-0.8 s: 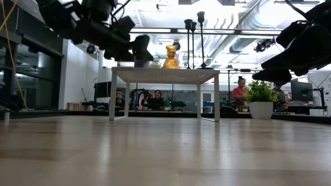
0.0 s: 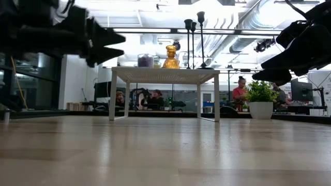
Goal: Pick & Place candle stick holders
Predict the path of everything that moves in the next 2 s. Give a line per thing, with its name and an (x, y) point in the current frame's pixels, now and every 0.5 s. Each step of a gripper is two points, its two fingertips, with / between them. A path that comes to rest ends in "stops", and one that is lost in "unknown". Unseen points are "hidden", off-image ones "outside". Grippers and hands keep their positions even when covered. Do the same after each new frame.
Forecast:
robot's left gripper: (124, 49)/(125, 36) (110, 37)/(106, 21) (98, 17)/outside (81, 19)/(60, 0) (86, 33)/(72, 19)

